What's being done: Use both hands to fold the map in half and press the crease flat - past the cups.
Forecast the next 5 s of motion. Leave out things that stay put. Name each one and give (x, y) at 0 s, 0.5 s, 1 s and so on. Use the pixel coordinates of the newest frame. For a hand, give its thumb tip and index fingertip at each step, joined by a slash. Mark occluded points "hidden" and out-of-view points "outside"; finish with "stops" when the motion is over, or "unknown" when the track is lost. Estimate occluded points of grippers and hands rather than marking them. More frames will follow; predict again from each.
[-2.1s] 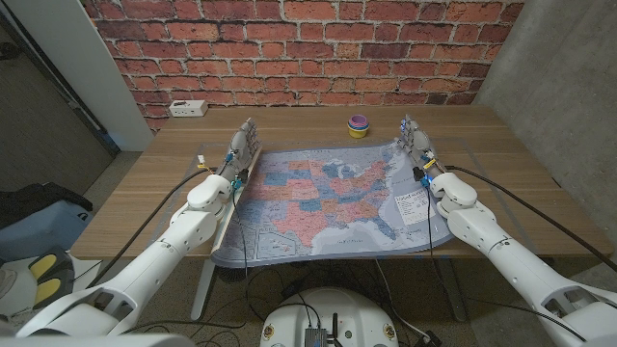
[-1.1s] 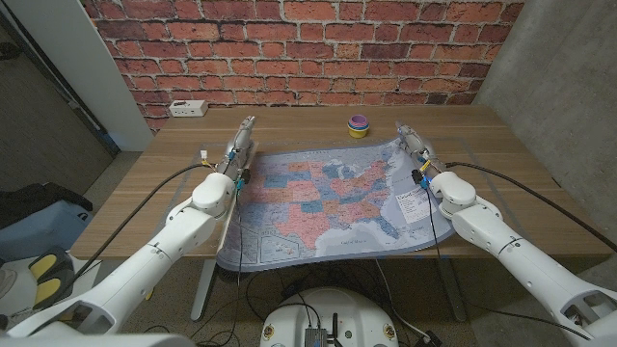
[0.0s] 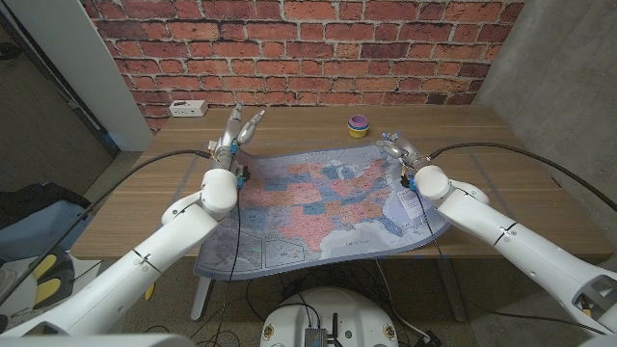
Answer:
left robot hand: (264, 111)/(240, 103) (259, 110)/(230, 101) (247, 117)/(215, 109) (238, 128)/(204, 123) (240, 138)/(204, 137) (247, 150)/(210, 149) (247, 160)/(216, 159) (242, 166)/(219, 162) (240, 166)/(220, 159) (239, 160)/(222, 153) (238, 155)/(223, 148)
right robot hand: (377, 143)/(383, 134) (370, 146)/(379, 136) (365, 148)/(375, 138) (365, 152)/(378, 142) (370, 158)/(382, 146) (370, 163)/(383, 149) (368, 165)/(382, 150) (367, 164)/(381, 150) (369, 165)/(382, 152) (371, 168)/(384, 154) (374, 171)/(386, 157)

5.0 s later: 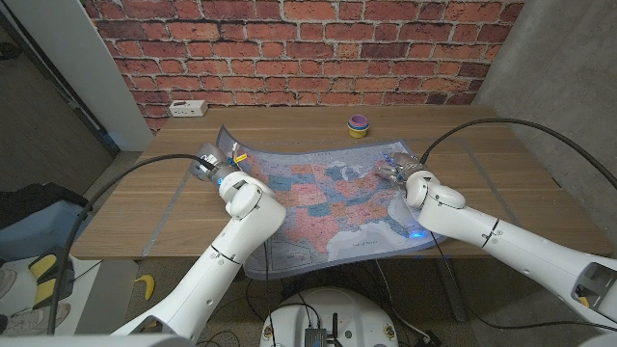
United States map: (319, 200) (312, 190) (304, 179) (297, 169) (297, 168) (299, 165) (302, 160) (309, 158) (316, 157) (323, 155) (326, 156)
left robot hand: (238, 154)/(223, 147) (237, 132)/(221, 124) (236, 111)/(219, 100) (234, 89)/(218, 76) (257, 86)/(243, 67) (282, 84)/(264, 68) (297, 83)/(279, 67) (304, 89)/(286, 79) (311, 96)/(294, 92) (319, 104)/(302, 105) (326, 114)/(313, 118)

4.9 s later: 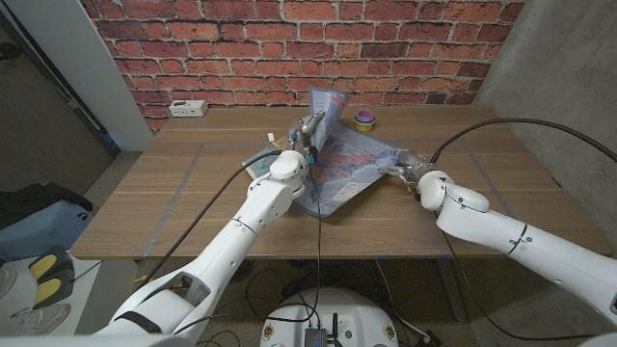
left robot hand: (324, 113)/(309, 116) (333, 118)/(325, 126) (341, 124)/(343, 136) (344, 124)/(353, 134) (344, 125)/(359, 136) (342, 130)/(362, 140) (345, 127)/(362, 138) (346, 115)/(357, 124) (335, 102)/(342, 106) (314, 87)/(310, 87) (298, 105)/(294, 107)
right robot hand: (384, 170)/(396, 153) (383, 158)/(394, 142) (386, 150)/(398, 134) (391, 145)/(402, 128) (387, 144)/(396, 127) (376, 146)/(383, 132) (368, 149)/(373, 136) (364, 149)/(366, 139) (362, 151)/(364, 140) (365, 150)/(365, 139) (366, 146)/(369, 134)

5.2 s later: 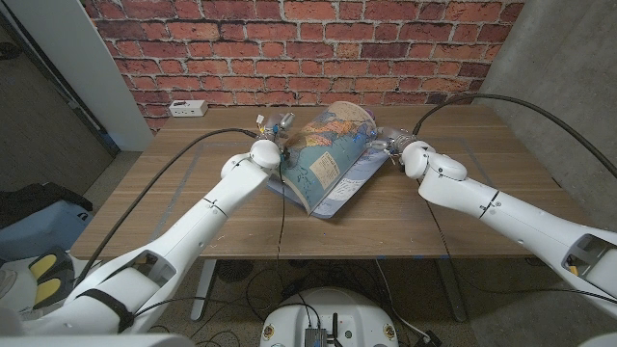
United States map: (325, 159) (326, 163) (324, 168) (324, 169) (323, 171) (326, 173) (330, 175) (333, 177) stops
left robot hand: (292, 115)/(288, 118) (299, 124)/(301, 135) (303, 133)/(304, 145) (306, 137)/(303, 149) (306, 140)/(303, 154) (308, 142)/(305, 157) (310, 144)/(307, 161) (311, 139)/(306, 151) (311, 129)/(302, 133) (310, 120)/(299, 116) (315, 126)/(306, 128)
right robot hand: (366, 145)/(371, 131) (366, 137)/(372, 122) (360, 136)/(364, 123) (351, 145)/(355, 132) (343, 152)/(348, 143) (342, 157)/(347, 148) (344, 161)/(350, 148) (347, 165)/(353, 150) (350, 168)/(357, 154) (353, 172)/(361, 157) (351, 173)/(359, 159)

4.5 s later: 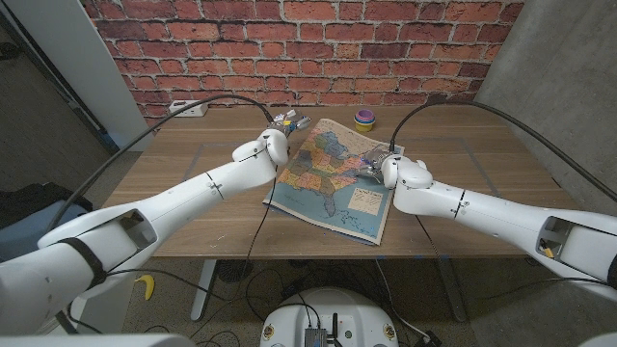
left robot hand: (310, 120)/(299, 116) (315, 126)/(306, 128) (320, 133)/(313, 141) (319, 137)/(312, 146) (317, 135)/(310, 142) (324, 129)/(316, 124) (326, 126)/(317, 118) (322, 131)/(314, 124) (318, 137)/(309, 133) stops

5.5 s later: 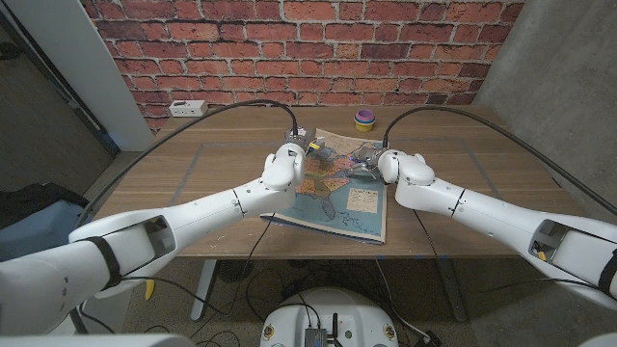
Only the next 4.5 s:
United States map: (330, 181) (329, 181) (329, 181) (328, 181) (327, 180) (327, 179) (327, 179) (323, 180) (320, 180) (316, 180)
left robot hand: (323, 142)/(314, 133) (323, 148)/(313, 138) (322, 154)/(310, 146) (317, 168)/(306, 155) (311, 172)/(301, 158) (307, 172)/(298, 160) (306, 173)/(293, 165) (300, 161)/(292, 151) (294, 149)/(291, 138) (288, 137)/(290, 124)
right robot hand: (347, 172)/(352, 158) (346, 172)/(352, 158) (345, 173)/(351, 159) (345, 172)/(351, 159) (346, 171)/(350, 157) (345, 170)/(350, 156) (345, 170)/(350, 156) (344, 160)/(348, 147) (342, 150)/(345, 138) (340, 140)/(343, 128)

